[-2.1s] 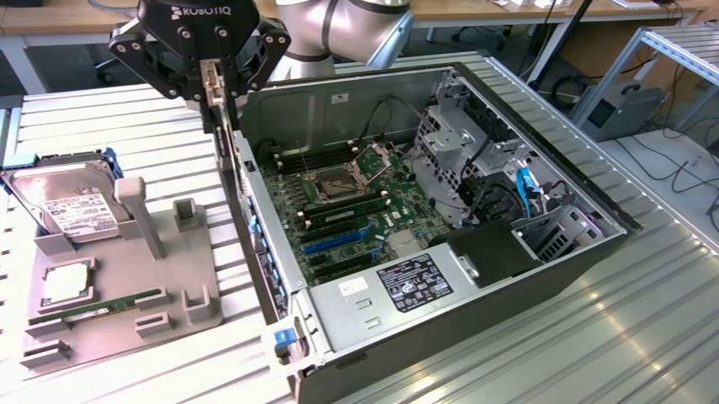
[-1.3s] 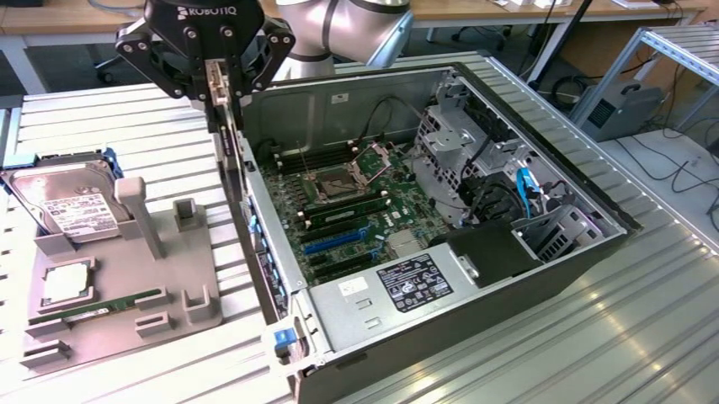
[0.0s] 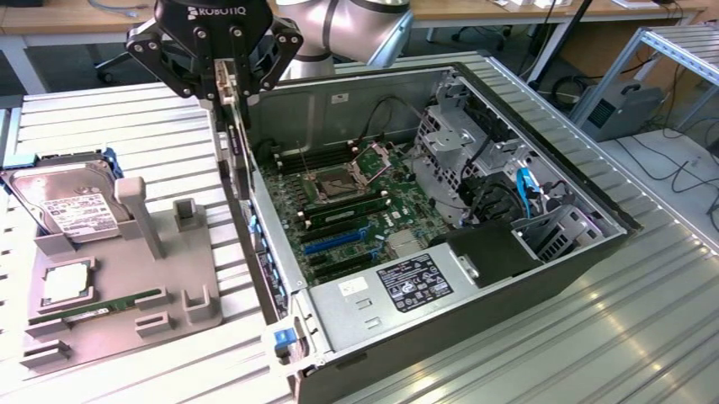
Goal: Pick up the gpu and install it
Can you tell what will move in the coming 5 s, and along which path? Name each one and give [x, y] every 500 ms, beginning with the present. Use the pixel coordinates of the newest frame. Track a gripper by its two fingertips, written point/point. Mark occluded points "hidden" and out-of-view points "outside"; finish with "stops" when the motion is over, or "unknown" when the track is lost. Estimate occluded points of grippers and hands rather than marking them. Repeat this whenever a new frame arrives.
black graphics card: [236, 132] [238, 132] [241, 132] [243, 132] [245, 132] [247, 132] [249, 131] [251, 131] [253, 131] stops
gripper: [242, 123]/[224, 125] [244, 123]/[227, 125] [246, 123]/[229, 125] [249, 122]/[231, 125] [251, 122]/[233, 124] [253, 122]/[235, 124] [255, 122]/[237, 124] [256, 122]/[239, 124] [259, 122]/[241, 124] stops

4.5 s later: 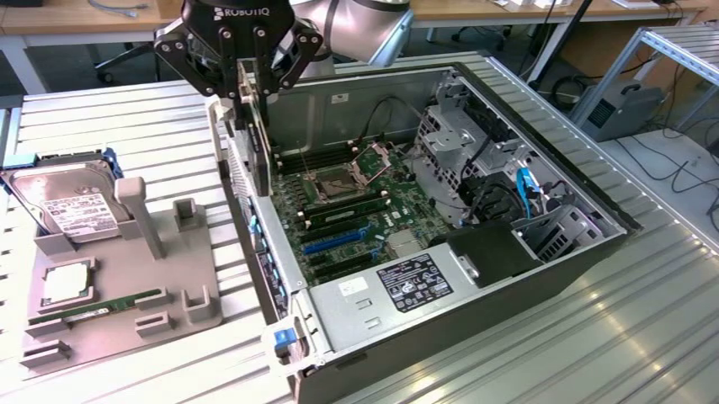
black graphics card: [255, 131] [259, 131] [262, 130] [265, 130] [268, 130] [271, 130] [274, 129] [277, 129] [280, 129] stops
gripper: [261, 121]/[244, 123] [263, 121]/[246, 123] [266, 121]/[249, 123] [270, 121]/[253, 123] [273, 121]/[256, 123] [276, 121]/[259, 123] [279, 120]/[262, 122] [281, 120]/[265, 122] [284, 120]/[267, 122] stops

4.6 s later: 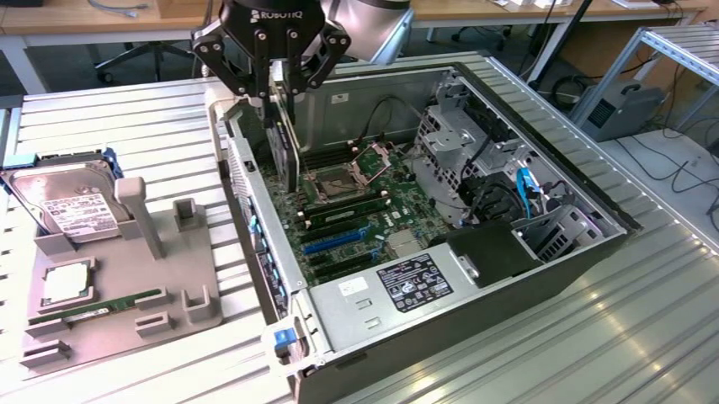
black graphics card: [283, 129] [286, 129] [288, 129] [291, 129] [294, 129] [298, 129] [302, 129] [305, 129] [308, 129] stops
gripper: [286, 120]/[270, 122] [289, 120]/[273, 122] [292, 120]/[276, 122] [294, 120]/[278, 122] [297, 120]/[281, 122] [300, 120]/[284, 122] [303, 119]/[287, 122] [307, 119]/[291, 121] [309, 119]/[294, 121] stops

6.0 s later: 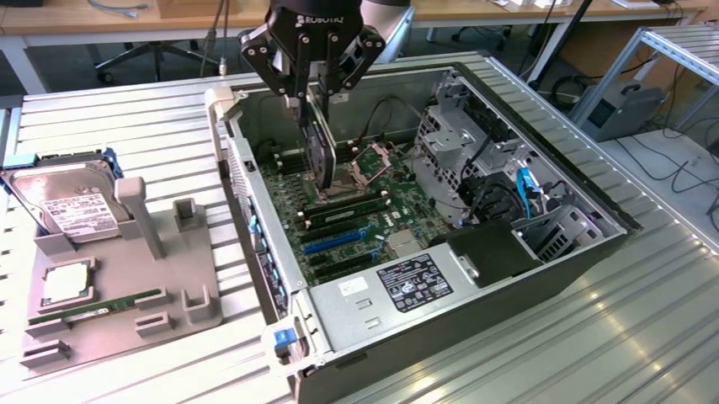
black graphics card: [318, 129] [321, 130] [324, 130] [326, 130] [329, 130] [332, 130] [335, 130] [338, 131] [340, 131] stops
gripper: [319, 119]/[304, 121] [321, 119]/[306, 121] [324, 119]/[308, 121] [326, 119]/[311, 121] [328, 119]/[313, 121] [331, 119]/[316, 121] [334, 119]/[320, 121] [338, 119]/[324, 121] [341, 119]/[326, 121] stops

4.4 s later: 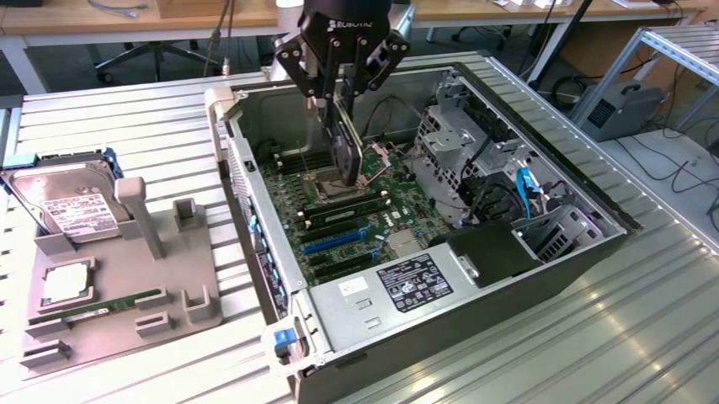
black graphics card: [343, 131] [345, 132] [347, 132] [349, 132] [352, 132] [354, 132] [357, 132] [359, 133] [361, 134] stops
gripper: [343, 119]/[328, 121] [345, 119]/[331, 121] [347, 120]/[333, 121] [349, 120]/[335, 121] [352, 120]/[337, 121] [354, 120]/[340, 122] [357, 120]/[343, 122] [359, 120]/[345, 122] [362, 120]/[348, 122] stops

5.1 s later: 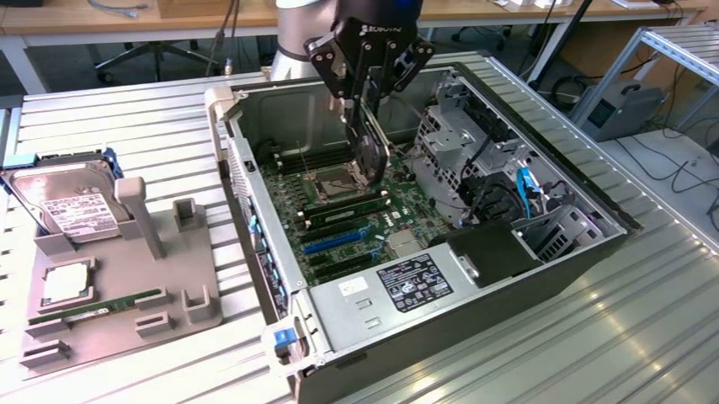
black graphics card: [367, 134] [369, 134] [372, 135] [374, 135] [376, 136] [379, 136] [382, 137] [385, 138] stops
gripper: [367, 120]/[353, 122] [370, 120]/[356, 122] [372, 120]/[358, 122] [374, 120]/[361, 122] [376, 121]/[363, 122] [379, 121]/[366, 123] [384, 123]/[371, 125] [387, 125]/[375, 127] [389, 126]/[377, 128] stops

